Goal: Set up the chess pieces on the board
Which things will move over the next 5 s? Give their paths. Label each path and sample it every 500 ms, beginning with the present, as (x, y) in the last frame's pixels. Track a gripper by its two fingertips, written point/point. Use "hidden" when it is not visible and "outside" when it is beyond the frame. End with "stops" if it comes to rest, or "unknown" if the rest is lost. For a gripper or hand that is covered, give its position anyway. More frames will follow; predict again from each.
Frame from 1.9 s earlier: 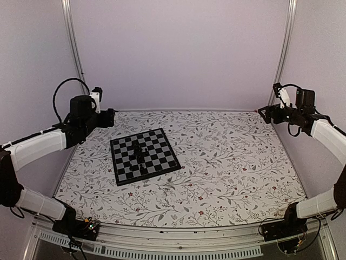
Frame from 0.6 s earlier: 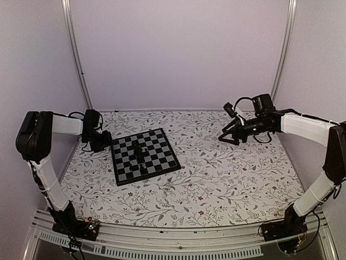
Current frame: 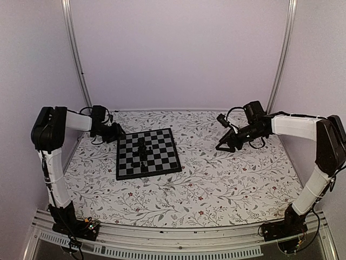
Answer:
chessboard: (147, 154) (158, 157) (166, 162) (165, 168) (162, 172) (161, 177) (161, 177) (161, 177) (161, 177) (165, 176) (169, 176)
black pawn: (141, 141) (157, 143) (169, 147) (172, 153) (172, 158) (167, 161) (168, 162) (168, 162) (168, 162) (174, 162) (179, 162)
black rook: (150, 151) (161, 155) (168, 160) (166, 166) (162, 171) (158, 176) (157, 176) (157, 176) (157, 176) (162, 175) (165, 174)
black bishop: (134, 164) (141, 163) (146, 164) (144, 167) (140, 169) (138, 169) (138, 168) (138, 168) (138, 168) (143, 166) (148, 164)
black knight: (143, 157) (152, 159) (158, 162) (156, 166) (152, 170) (150, 172) (150, 172) (150, 172) (150, 172) (155, 171) (159, 170)
robot's left gripper: (118, 139)/(125, 134) (137, 133)/(145, 130) (153, 136)/(160, 135) (157, 139)/(163, 139) (160, 142)/(166, 142) (169, 146)/(174, 147) (166, 131)/(176, 132) (122, 144)/(130, 143) (117, 162)/(117, 162) (128, 160)/(129, 160) (134, 130)/(140, 129)
robot's right gripper: (216, 148)/(220, 142) (207, 164)/(209, 159) (199, 179)/(200, 176) (191, 189)/(191, 186) (181, 201)/(180, 198) (173, 208)/(172, 205) (186, 219)/(182, 208) (204, 171)/(203, 163) (209, 154)/(211, 148) (211, 158)/(212, 152) (204, 155)/(204, 148)

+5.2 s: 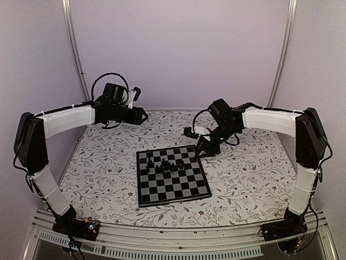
robot's left gripper: (138, 116)/(147, 118) (137, 106)/(146, 107) (136, 101)/(144, 103) (137, 102)/(145, 103) (138, 102)/(146, 104) (138, 103)/(146, 104) (138, 104)/(146, 106) stops
robot's right gripper: (196, 158)/(196, 152) (191, 166)/(191, 160) (187, 171)/(187, 166) (186, 169)/(186, 168) (197, 174)/(197, 173) (201, 183)/(201, 181) (200, 185)/(200, 177) (184, 166)/(185, 160) (183, 164)/(184, 159) (182, 163)/(183, 160) (187, 160)/(187, 158)

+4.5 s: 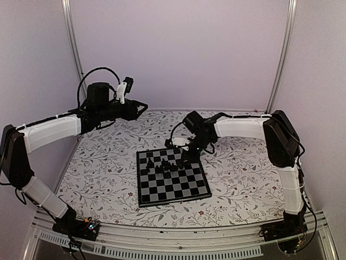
black pawn: (181, 162) (187, 159) (189, 168) (190, 180) (191, 183) stops
robot's right gripper: (182, 163)/(183, 160) (187, 160)/(187, 158) (189, 168)/(189, 167) (189, 179)/(189, 178) (191, 182)/(191, 181) (191, 183)/(190, 181) (191, 185)/(190, 180) (178, 162)/(178, 156) (172, 169)/(172, 162) (170, 175)/(170, 169) (168, 177)/(168, 173)

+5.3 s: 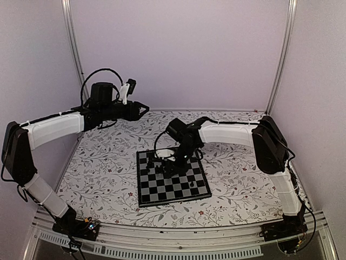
black rook: (167, 174) (186, 177) (199, 181) (205, 185) (203, 187) stops
black bishop: (150, 163) (150, 163) (150, 163) (150, 163) (150, 163) (150, 163) (150, 163) (150, 163) (150, 163) (151, 162) (157, 152)
robot's left gripper: (140, 108)/(148, 109) (140, 110)/(148, 112) (139, 111)/(148, 112) (139, 112)/(148, 114) (139, 112)/(148, 114) (139, 113)/(148, 114) (146, 137)/(153, 140) (143, 158)/(152, 162) (146, 156)/(152, 159) (146, 156)/(150, 158) (151, 151)/(152, 152)
robot's right gripper: (168, 177)/(168, 175) (183, 173)/(182, 171) (207, 190)/(207, 188) (203, 187)/(203, 184) (203, 189)/(202, 187) (204, 182)/(204, 172) (231, 147)/(234, 142) (229, 148)/(232, 143) stops

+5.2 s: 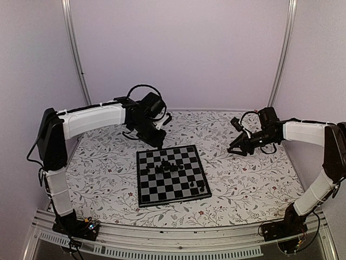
black bishop: (160, 147) (192, 166) (188, 183) (185, 189) stops
robot's left gripper: (160, 145)/(161, 146) (197, 167)/(198, 168) (192, 178)/(193, 179) (187, 188)/(188, 189) (188, 188)/(189, 189) (187, 189)/(189, 191) (186, 187)/(190, 192) (169, 147)/(175, 152) (153, 161)/(159, 164) (153, 166)/(159, 170) (155, 168)/(159, 171)

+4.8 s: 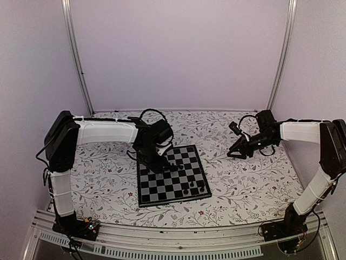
black knight: (161, 170) (161, 170) (155, 169) (188, 185) (194, 191) stops
robot's left gripper: (154, 168)/(159, 171) (156, 169)/(158, 170) (152, 167)/(155, 168) (193, 178)/(195, 180) (193, 188)/(195, 190) (194, 190)/(195, 191) (194, 189)/(195, 192) (195, 176)/(199, 183) (161, 155)/(168, 160) (156, 158)/(164, 162) (158, 164)/(164, 167)

